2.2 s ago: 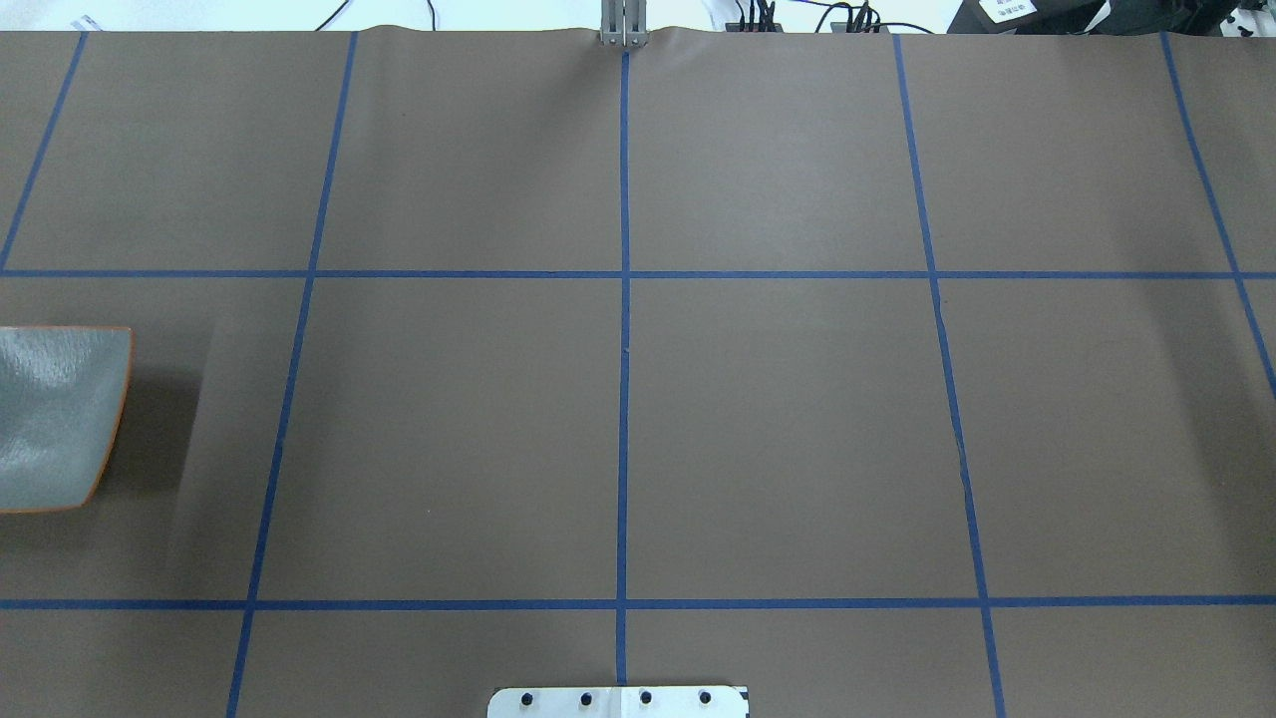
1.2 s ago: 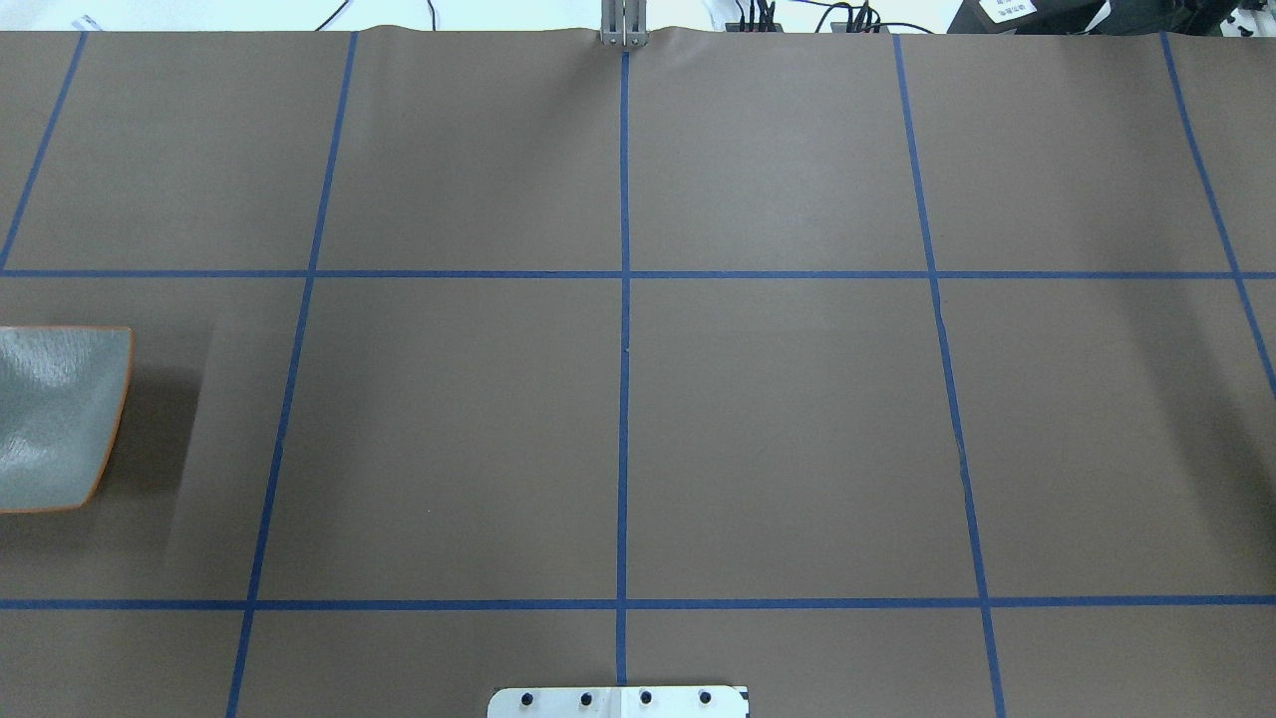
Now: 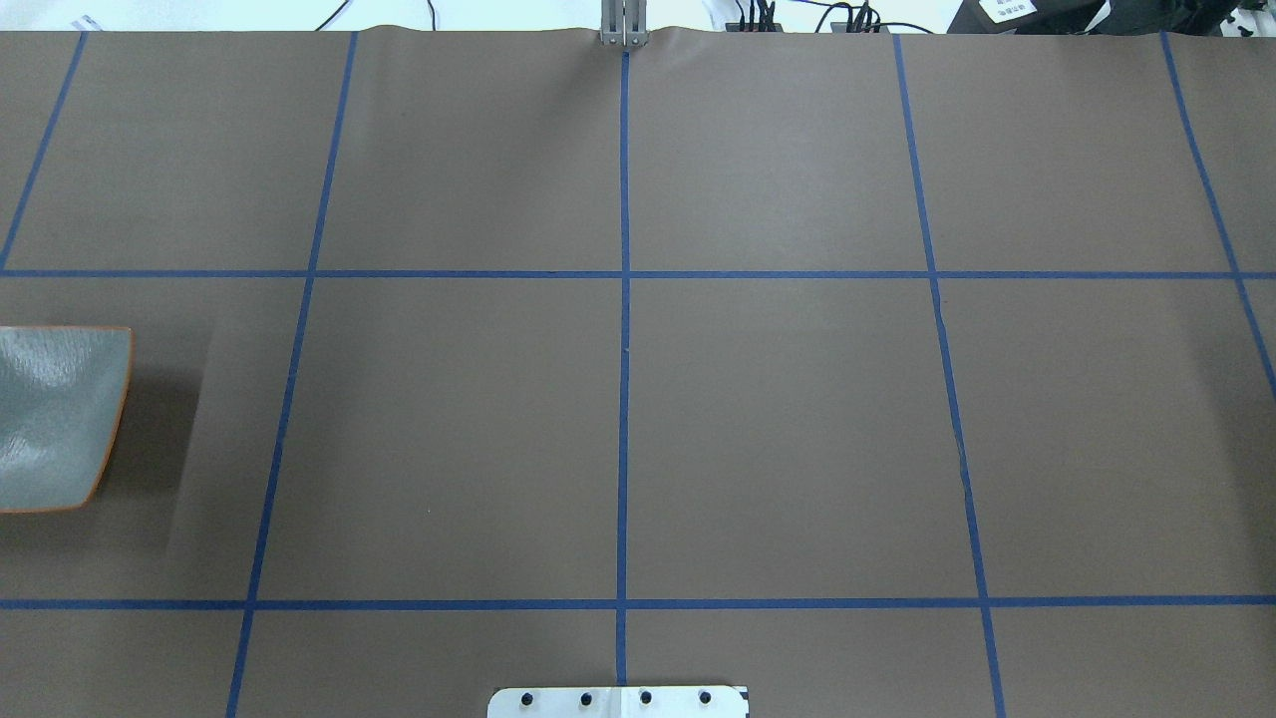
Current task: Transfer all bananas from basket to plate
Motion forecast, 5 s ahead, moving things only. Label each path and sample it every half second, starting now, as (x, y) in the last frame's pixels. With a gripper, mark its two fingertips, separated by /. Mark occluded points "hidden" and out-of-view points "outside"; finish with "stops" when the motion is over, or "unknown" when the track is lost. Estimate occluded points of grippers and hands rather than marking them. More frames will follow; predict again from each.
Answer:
yellow banana: hidden hidden hidden hidden hidden hidden hidden hidden (1252, 132) (1144, 116) (1013, 108)
robot's right gripper: outside outside outside outside outside outside outside outside outside (1165, 127)/(1196, 114) (992, 120)/(1027, 111)

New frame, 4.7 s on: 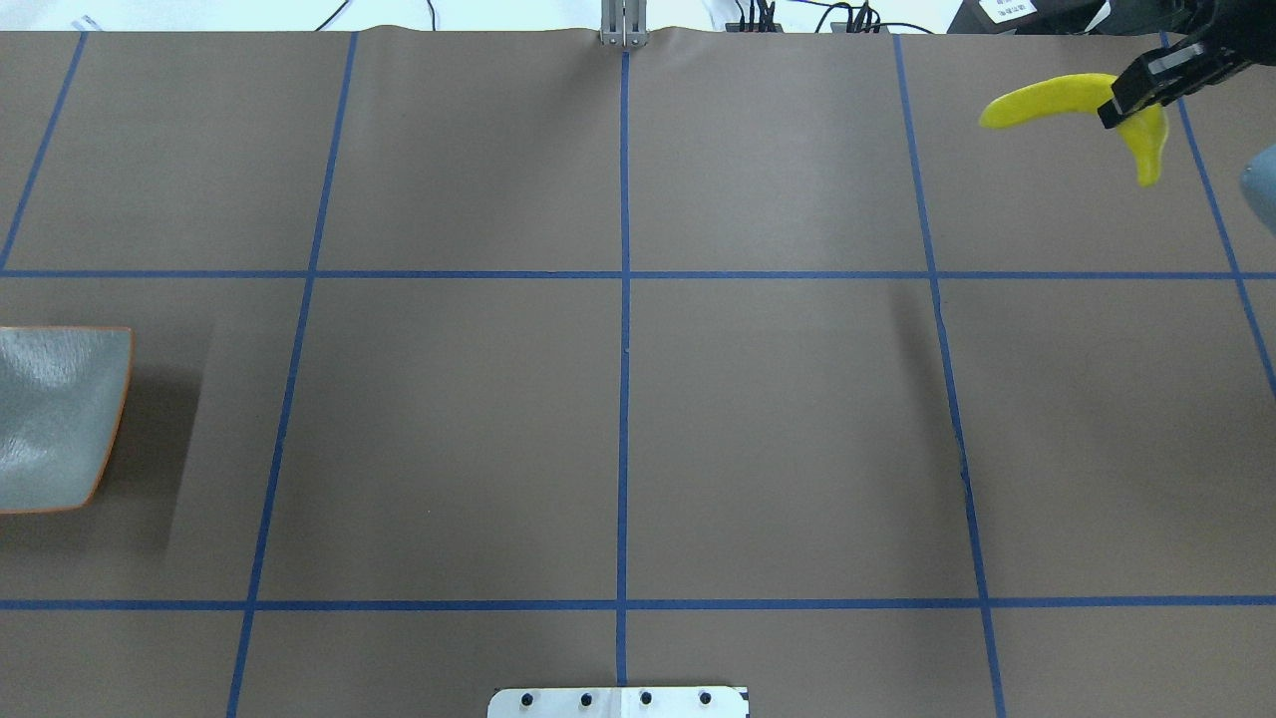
yellow banana: (1087, 108) (968, 108) (850, 108) (743, 118) (644, 135) (576, 152) (549, 156) (540, 154) (537, 154) (531, 163) (516, 148)
robot's left gripper: outside (1, 37)/(71, 56) (185, 86)/(255, 73) (307, 116)/(377, 65) (374, 112)/(438, 38) (430, 119)/(489, 40) (447, 132)/(506, 54) (473, 167)/(534, 93) (487, 179)/(544, 110) (508, 163)/(537, 130) (502, 150)/(529, 117)
robot's right gripper: (1095, 122)/(1127, 111) (943, 118)/(978, 109) (841, 124)/(878, 114) (734, 141)/(770, 123) (637, 171)/(669, 145) (589, 196)/(620, 169) (571, 200)/(603, 173) (560, 192)/(593, 165) (556, 190)/(589, 163) (549, 198)/(582, 171) (517, 213)/(588, 164)

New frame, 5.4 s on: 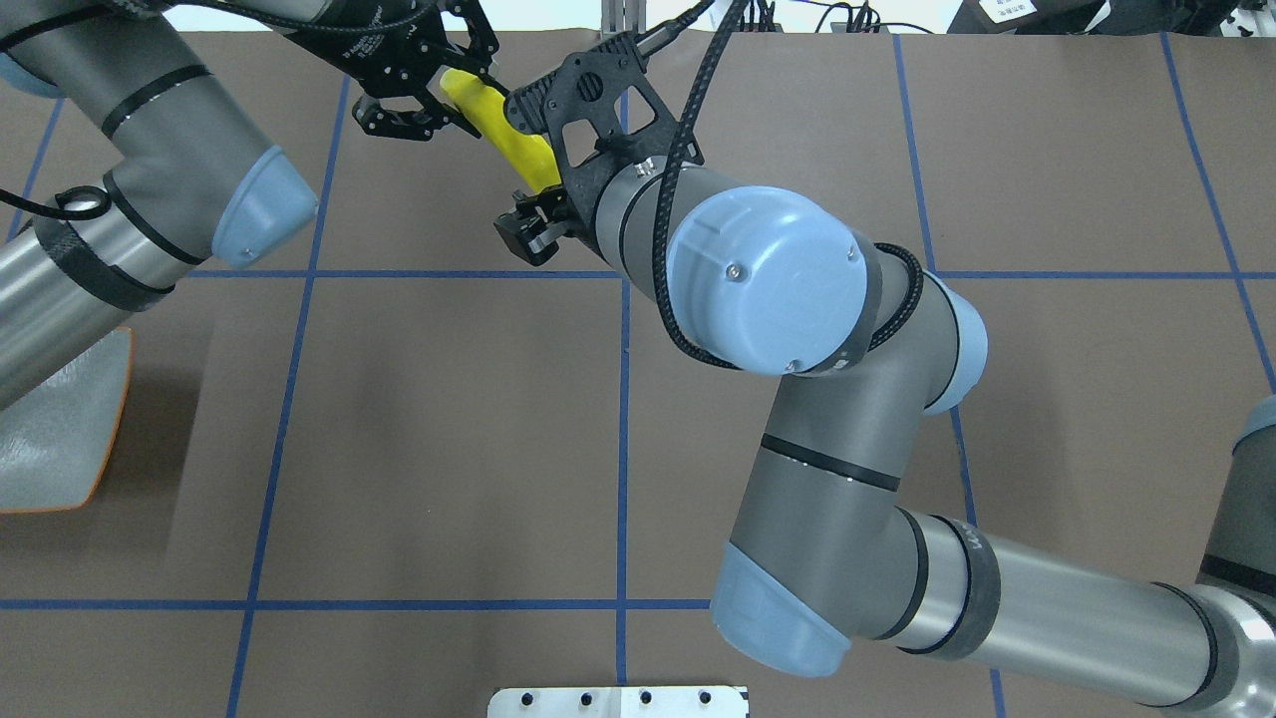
yellow banana: (504, 136) (407, 157) (288, 227) (167, 302) (94, 352) (41, 392) (0, 420) (18, 386) (42, 370) (51, 409) (52, 417)
robot's left gripper: (474, 130)/(499, 98) (380, 134)/(404, 103) (274, 209)/(301, 184) (173, 276)/(200, 253) (34, 348)/(62, 332) outside/(7, 392) outside/(3, 393) outside/(20, 374) outside/(31, 364) outside/(33, 356) outside/(16, 317)
robot's right gripper: (526, 200)/(615, 147) (630, 160)/(714, 119) (780, 126)/(859, 97) (924, 113)/(1000, 84) (1072, 121)/(1141, 81) (1159, 132)/(1219, 84) (1202, 134)/(1258, 84) (1204, 132)/(1260, 82) (1204, 132)/(1260, 82) (1205, 135)/(1262, 86) (1271, 141)/outside

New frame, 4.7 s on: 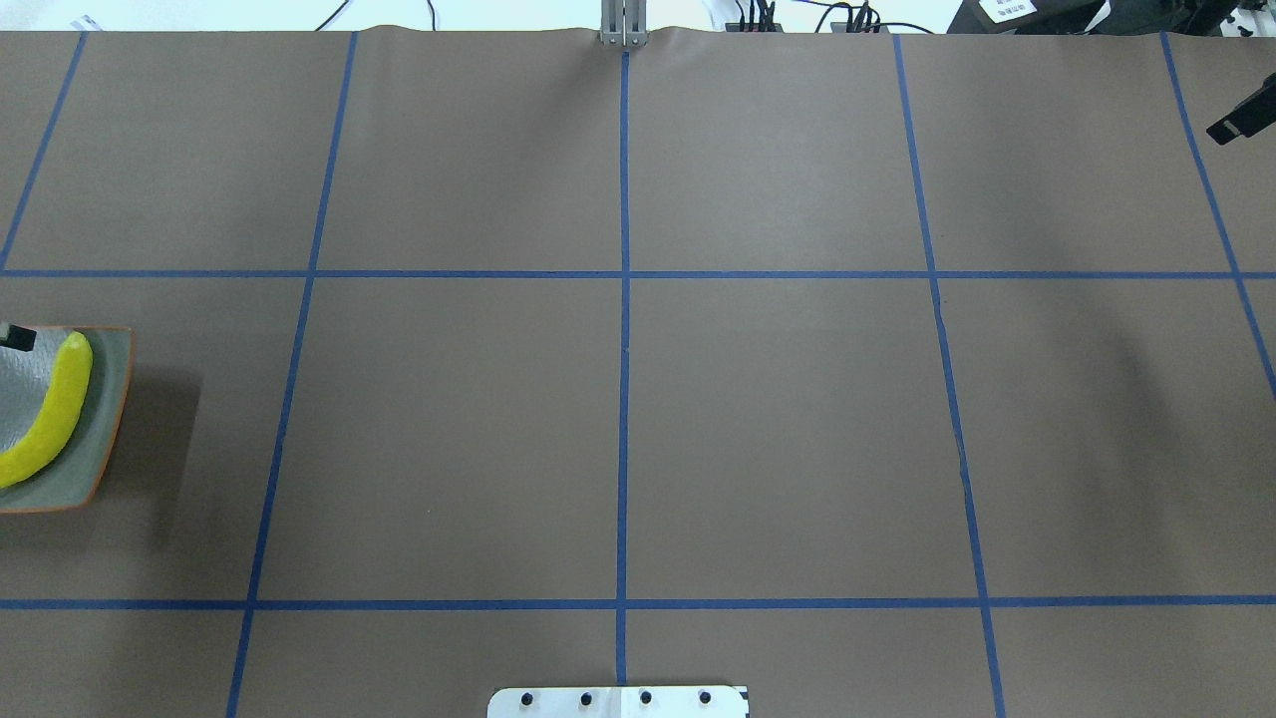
robot's left gripper: outside/(30, 346) outside/(7, 302) outside outside outside outside stops
robot's right gripper: (1214, 138)/(1271, 90) outside outside outside outside outside outside outside outside outside outside

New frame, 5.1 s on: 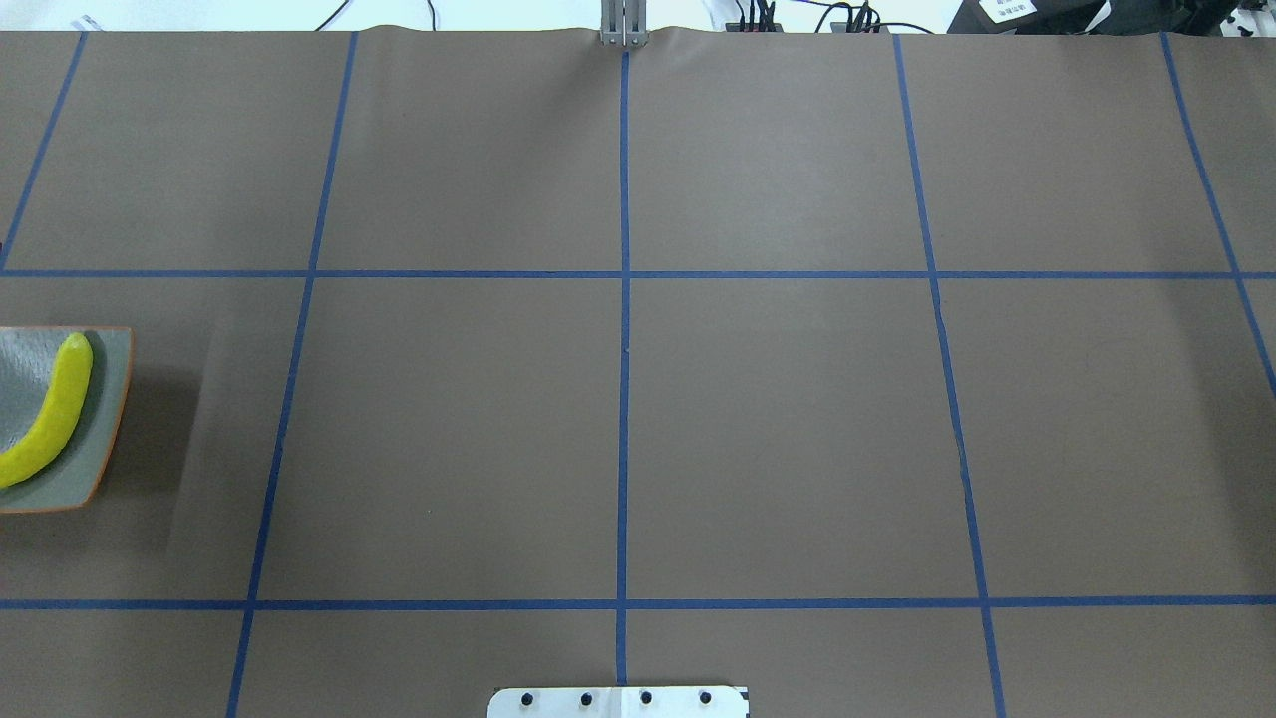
yellow banana: hidden hidden (1259, 170) (1066, 157) (865, 168) (703, 170) (634, 195) (564, 219) (530, 233) (509, 236) (466, 246)
robot's left gripper: outside outside/(1, 251) outside/(43, 210) (102, 137)/(155, 144) (236, 124)/(288, 118) (370, 164)/(422, 166) (445, 218)/(488, 234) (481, 254)/(519, 277) (490, 262)/(526, 285) (517, 285)/(533, 297) (490, 296)/(505, 306)
robot's right gripper: outside outside (1259, 129)/outside (1046, 111)/(1081, 115) (848, 115)/(881, 129) (708, 119)/(740, 140) (618, 142)/(652, 165) (565, 164)/(600, 188) (526, 182)/(564, 206) (505, 170)/(543, 194) (512, 120)/(592, 171)

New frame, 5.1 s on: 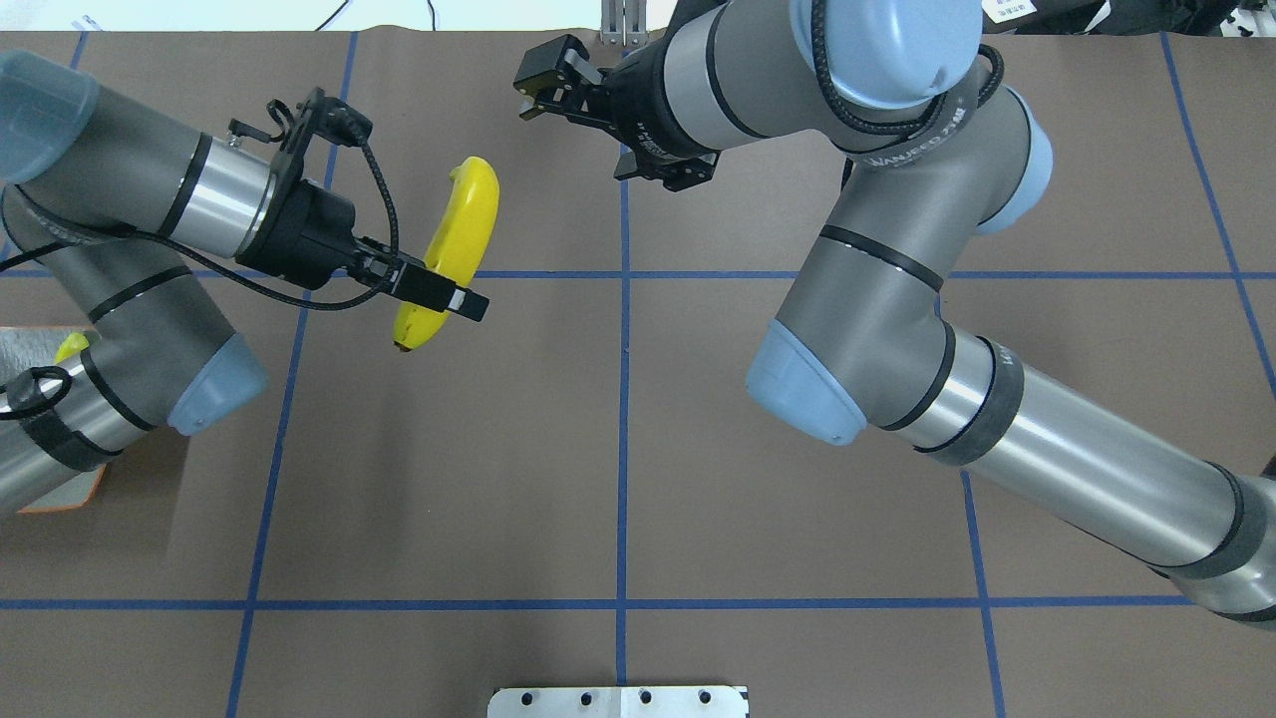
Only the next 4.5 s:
yellow banana: (455, 249) (261, 231) (129, 271) (4, 317) (0, 354) (33, 390) stops
robot's left gripper: (471, 300)/(486, 308) (288, 277)/(304, 280) (110, 298)/(127, 302) (10, 356)/(29, 365) outside outside outside outside/(8, 336) outside/(18, 322) outside/(20, 319)
robot's right gripper: (532, 115)/(615, 168) (725, 125)/(796, 168) (879, 156)/(956, 177) (1028, 166)/(1108, 169) (1091, 165)/(1172, 163) (1097, 162)/(1179, 161) (1120, 159)/(1202, 157) (1225, 156)/outside outside outside

